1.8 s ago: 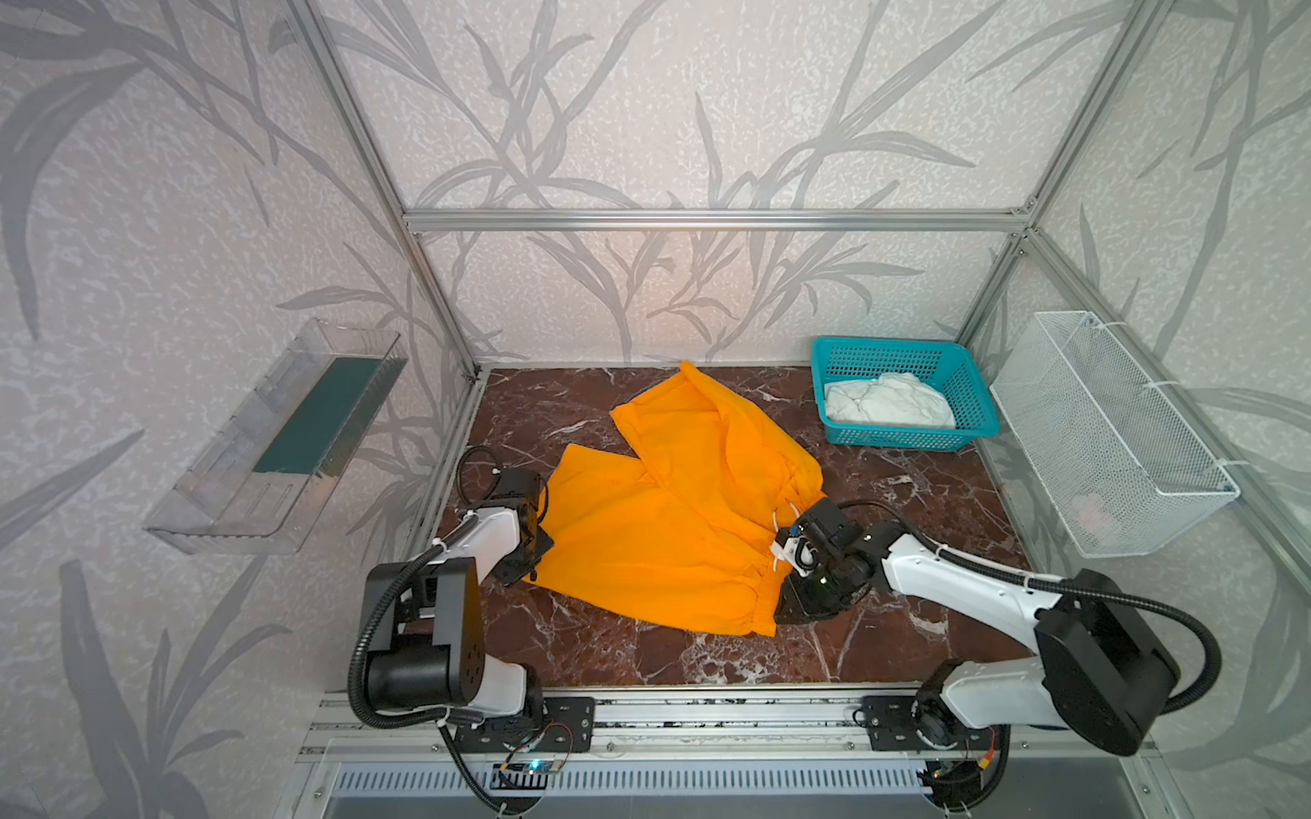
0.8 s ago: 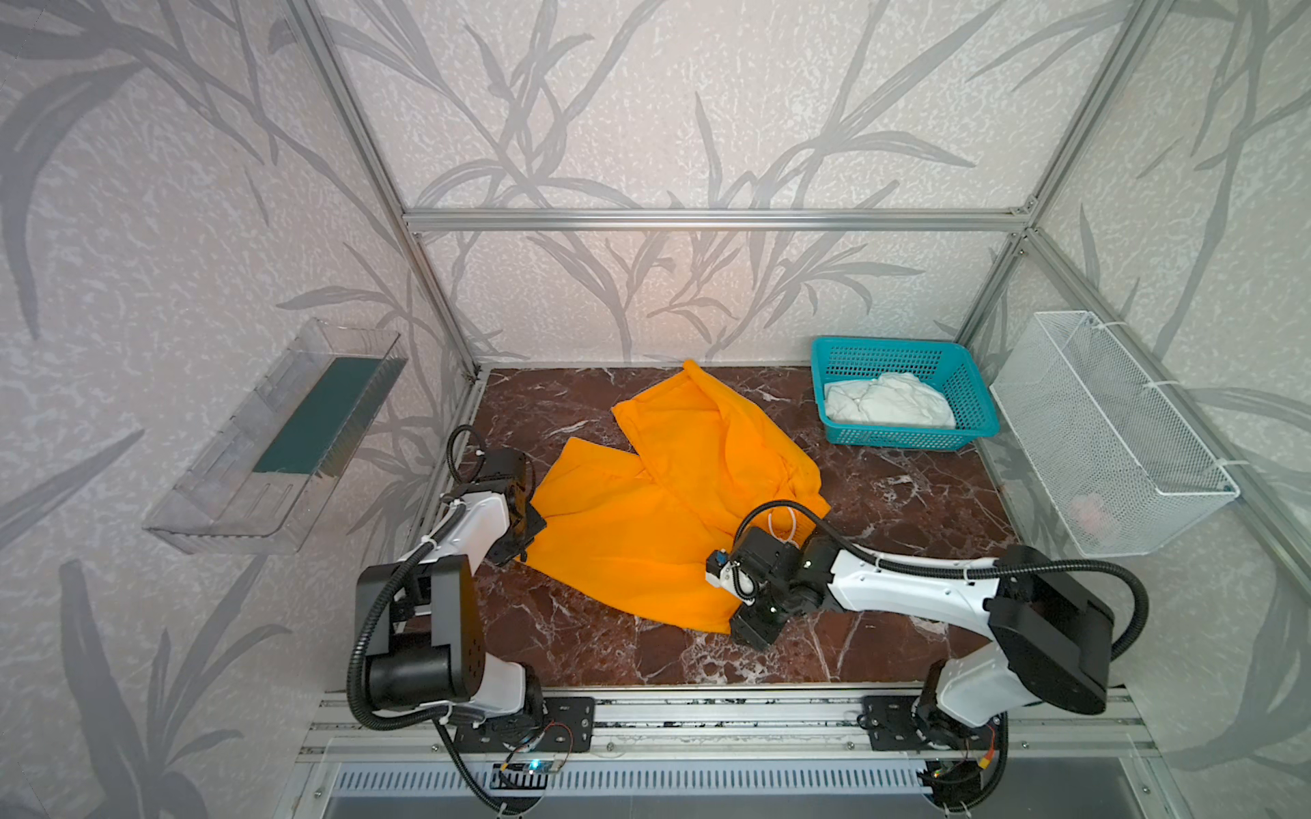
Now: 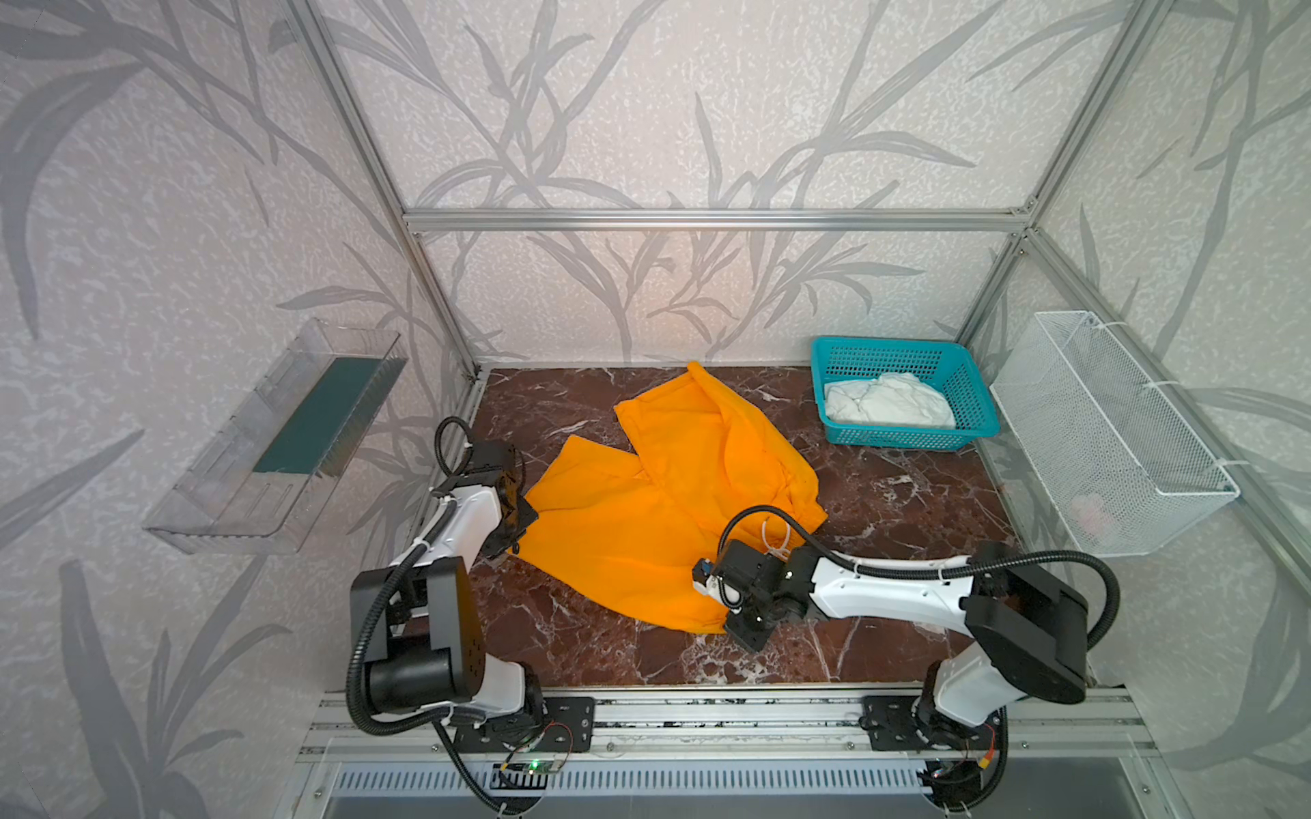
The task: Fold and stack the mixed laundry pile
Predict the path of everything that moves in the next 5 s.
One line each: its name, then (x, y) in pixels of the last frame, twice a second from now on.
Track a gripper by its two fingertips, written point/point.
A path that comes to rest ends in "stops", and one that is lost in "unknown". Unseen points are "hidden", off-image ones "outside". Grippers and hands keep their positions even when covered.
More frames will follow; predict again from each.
orange shorts: (678, 508) (670, 522) (658, 524) (659, 526) (662, 528) (662, 528) (662, 528) (662, 528) (662, 528) (665, 528) (681, 508)
robot's left gripper: (507, 536)/(507, 536) (488, 483)/(488, 483) (571, 366)/(571, 366) (540, 492)/(555, 487) (514, 532)/(529, 522) (518, 538)/(530, 529) (514, 535)/(532, 521) (519, 520)/(536, 505) (519, 517)/(523, 514) (508, 505)/(508, 505) (540, 367)/(540, 367)
robot's right gripper: (734, 633)/(734, 632) (714, 661)/(714, 660) (725, 626)/(725, 626) (727, 620)/(727, 620) (729, 639)/(730, 639) (730, 640)/(730, 639) (730, 640)/(730, 640) (730, 640)/(730, 640) (731, 640)/(731, 640) (735, 645)/(736, 645) (730, 612)/(731, 612)

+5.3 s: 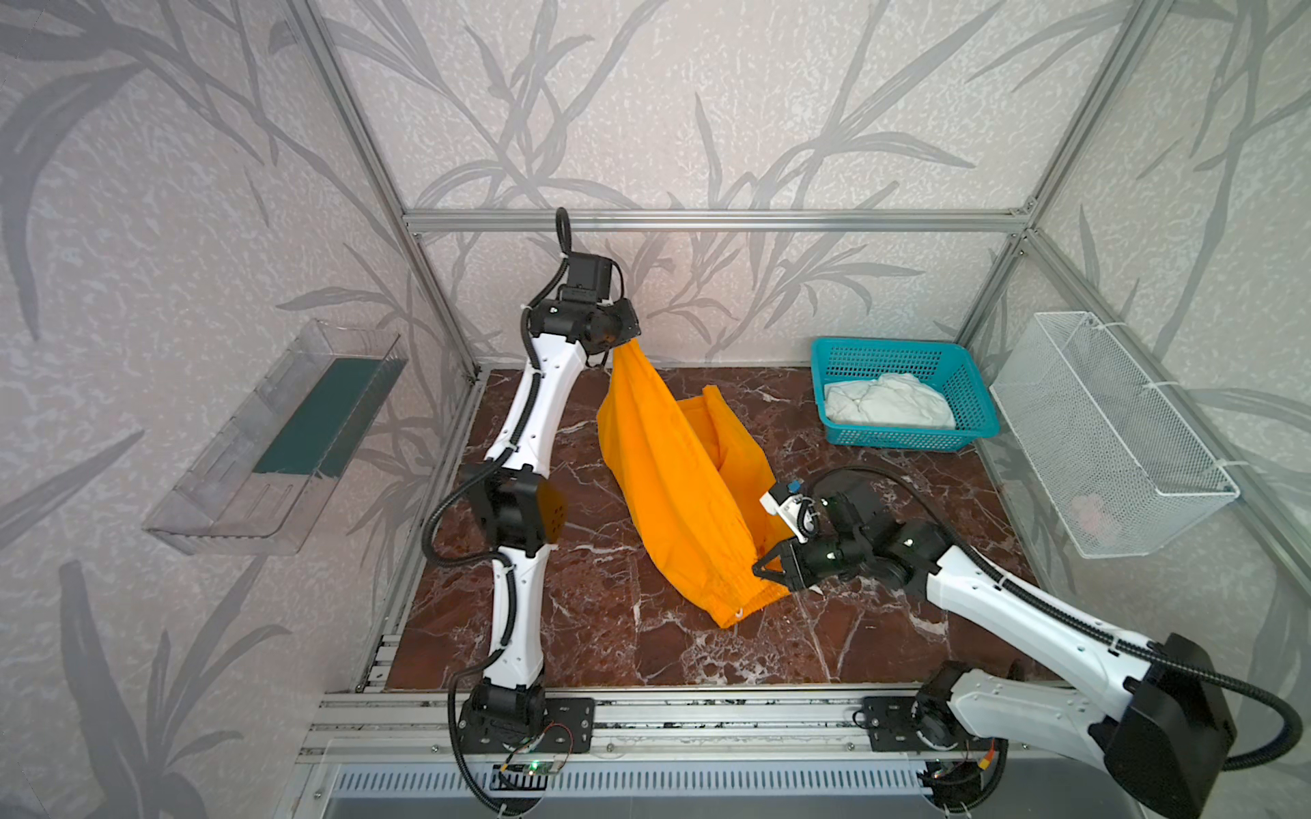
orange shorts: (690, 487) (707, 491) (709, 495) (709, 495) (707, 492) (684, 508) (692, 522) (682, 532) (682, 532) (676, 526) (674, 522)
robot's left gripper: (623, 326)/(623, 326) (690, 354)/(693, 353) (648, 382)/(677, 375) (587, 437)/(614, 425) (615, 427)/(623, 422) (573, 484)/(573, 484) (582, 561)/(582, 560) (559, 532)/(584, 520) (591, 510)/(613, 502) (587, 519)/(608, 512) (582, 518)/(603, 511)
robot's right gripper: (754, 572)/(754, 572) (788, 565)/(789, 565) (797, 575)/(815, 577) (782, 572)/(813, 573) (782, 563)/(786, 563) (772, 550)/(775, 548) (779, 495)/(801, 483) (803, 516)/(838, 511) (803, 549)/(839, 563) (791, 526)/(814, 540) (800, 523)/(803, 524)

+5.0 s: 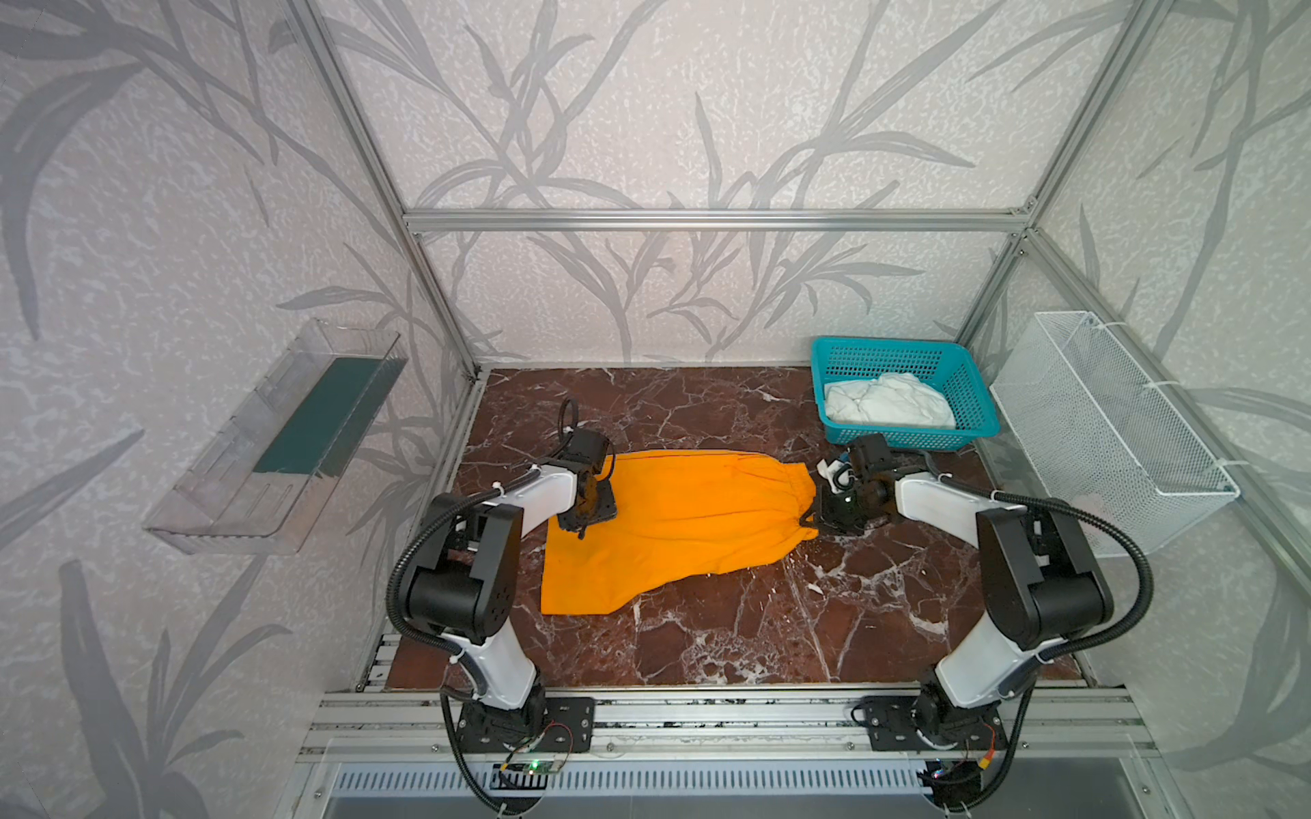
orange shorts: (674, 522) (672, 522) (675, 524) (676, 524) (668, 528) (668, 528) (668, 528) (664, 528) (672, 528) (737, 520) (731, 518)
robot's left gripper: (582, 518)/(603, 511) (581, 517)/(602, 511) (580, 517)/(601, 511) (578, 518)/(599, 513) (577, 518)/(598, 513) (577, 518)/(598, 513) (577, 518)/(598, 513) (577, 518)/(597, 513) (581, 522)/(601, 517) (642, 525)/(662, 523) (684, 507)/(703, 504)
robot's right gripper: (800, 523)/(803, 524) (806, 510)/(809, 509) (804, 533)/(826, 529) (807, 512)/(816, 512) (782, 528)/(787, 528) (778, 519)/(800, 519) (778, 522)/(802, 521) (776, 519)/(786, 519) (801, 513)/(803, 512) (832, 467)/(835, 466) (762, 469)/(765, 468)

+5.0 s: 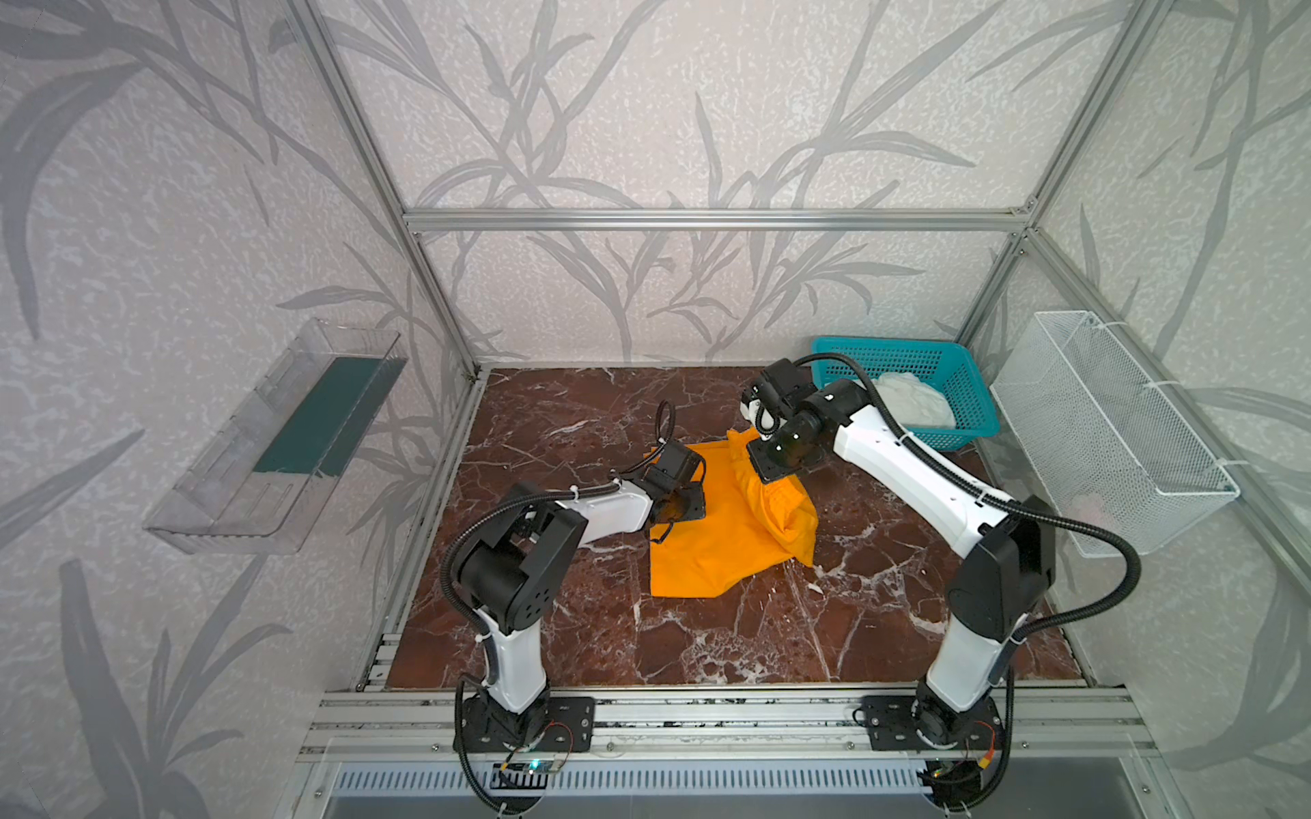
orange shorts: (731, 518) (722, 524) (713, 528) (711, 527) (711, 526) (708, 526) (707, 526) (707, 526) (707, 526) (708, 526) (686, 515)
robot's left gripper: (684, 507)/(703, 504) (652, 514)/(668, 510) (638, 531)/(649, 528) (632, 527)/(646, 522) (648, 516)/(663, 509) (657, 518)/(671, 510) (661, 520)/(675, 513) (662, 522)/(675, 515) (665, 527)/(677, 521) (674, 525)/(674, 525) (662, 478)/(662, 478)
robot's right gripper: (762, 469)/(765, 468) (739, 484)/(741, 483) (692, 505)/(709, 498) (700, 496)/(719, 491) (686, 523)/(698, 521) (683, 534)/(690, 533) (683, 535)/(688, 534) (683, 534)/(687, 533) (683, 533)/(687, 532) (687, 532)/(695, 530) (738, 497)/(754, 492)

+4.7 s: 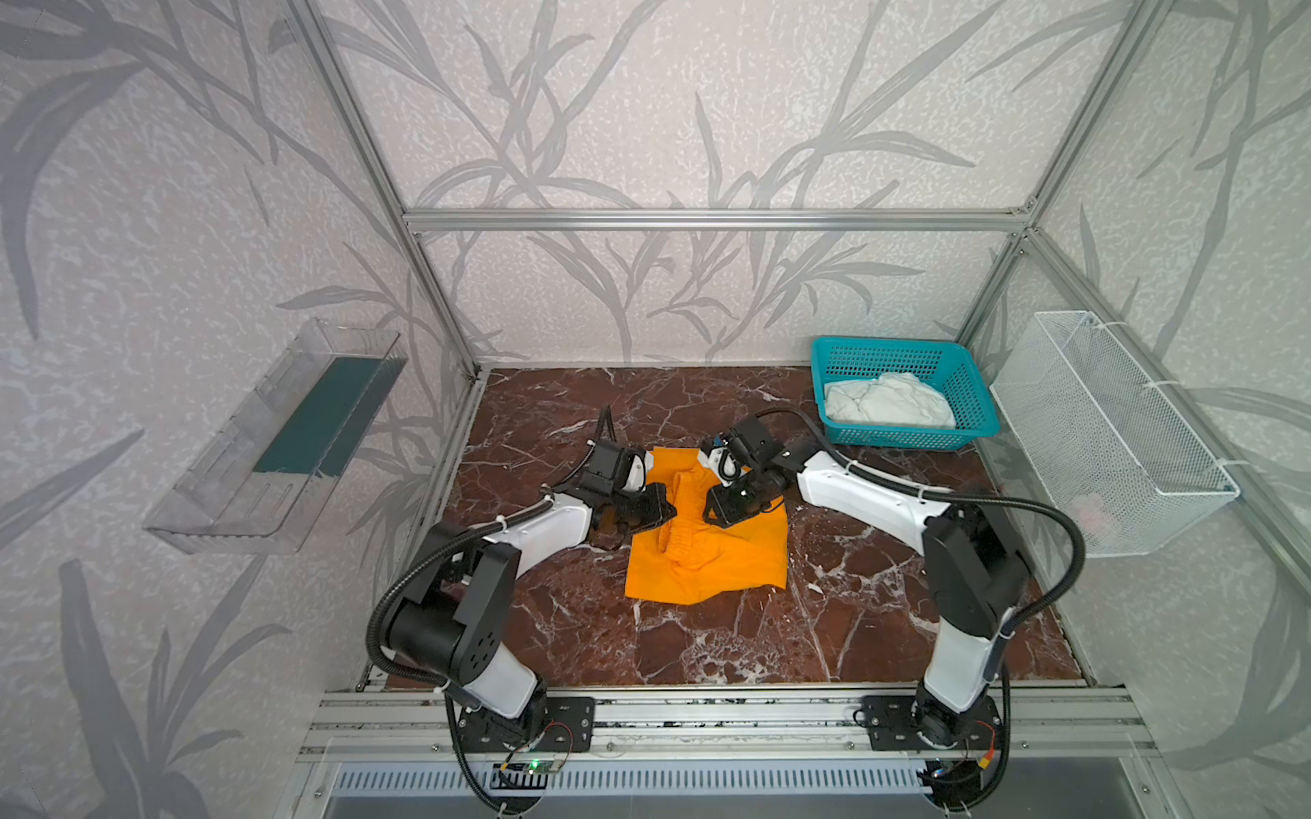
orange shorts: (709, 526) (675, 512) (660, 512) (668, 507) (676, 504) (690, 509) (702, 522) (694, 526) (678, 515) (662, 504) (576, 428)
robot's left gripper: (675, 512)/(675, 512) (638, 491)/(638, 491) (616, 510)/(616, 510) (640, 486)/(640, 486) (620, 456)/(646, 455) (597, 525)/(633, 515) (617, 533)/(637, 527) (603, 523)/(642, 508) (631, 538)/(649, 530) (610, 483)/(610, 483) (527, 417)/(527, 417)
robot's right gripper: (705, 519)/(717, 514) (736, 507)/(756, 502) (711, 521)/(728, 519) (693, 589)/(698, 587) (725, 503)/(746, 495) (743, 481)/(762, 477) (757, 550)/(776, 548) (748, 537)/(770, 536) (749, 534)/(770, 532) (775, 503)/(800, 499) (791, 515)/(817, 510)

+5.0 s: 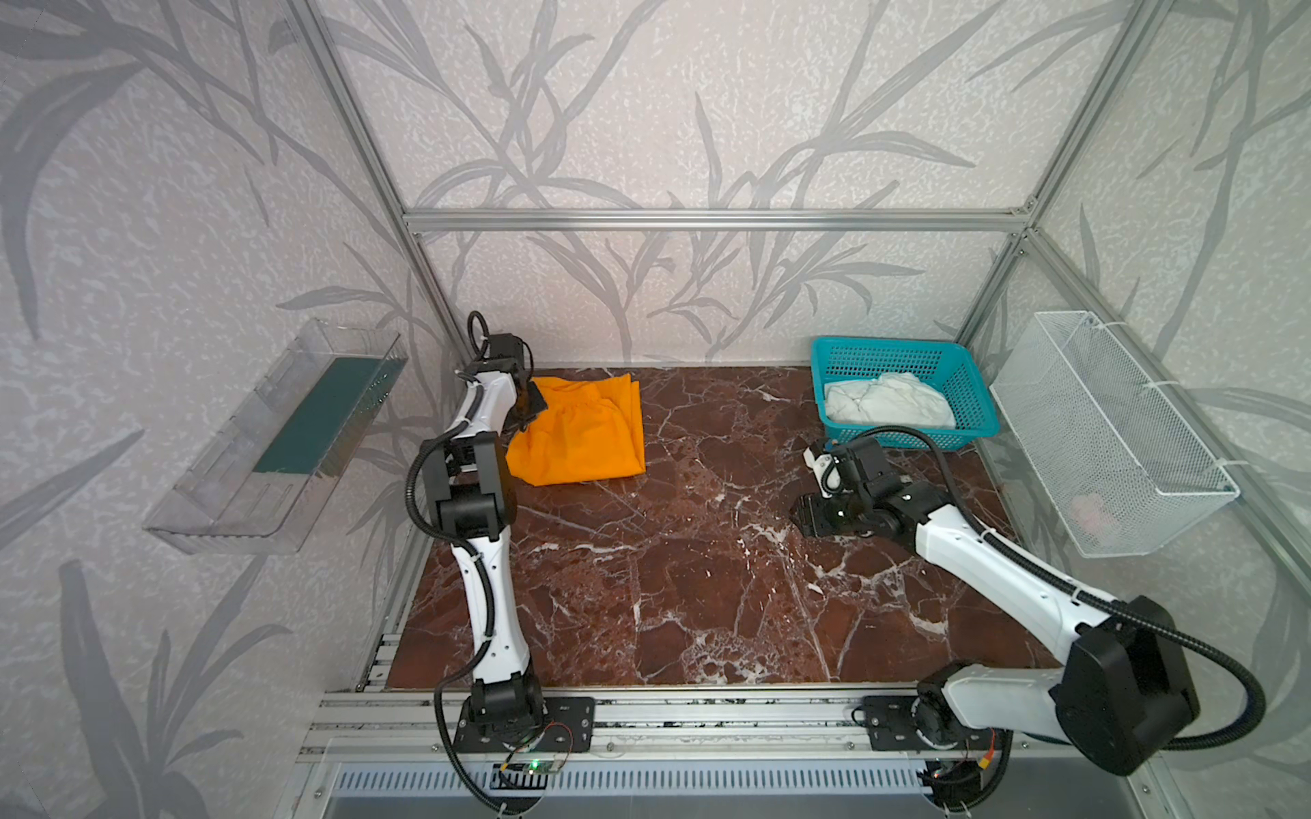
orange shorts: (576, 428) (549, 409) stops
white garment: (889, 403) (889, 403) (889, 403) (889, 403) (889, 403) (879, 394) (828, 350) (762, 403) (711, 522) stops
robot's left gripper: (527, 417)/(527, 417) (496, 392)/(509, 388) (498, 377)/(541, 367) (581, 456)/(626, 450) (614, 492)/(660, 489) (612, 494)/(657, 491) (607, 492)/(653, 487) (579, 485)/(629, 477) (583, 494)/(627, 490) (610, 545)/(645, 536) (634, 566)/(656, 558)
robot's right gripper: (791, 515)/(817, 510) (791, 511)/(818, 506) (813, 454)/(844, 450) (860, 401)/(895, 401) (852, 403)/(878, 404) (863, 408)/(864, 408) (870, 308)/(871, 308) (809, 309)/(809, 309) (786, 475)/(809, 472) (737, 488)/(761, 480) (747, 501)/(757, 497)

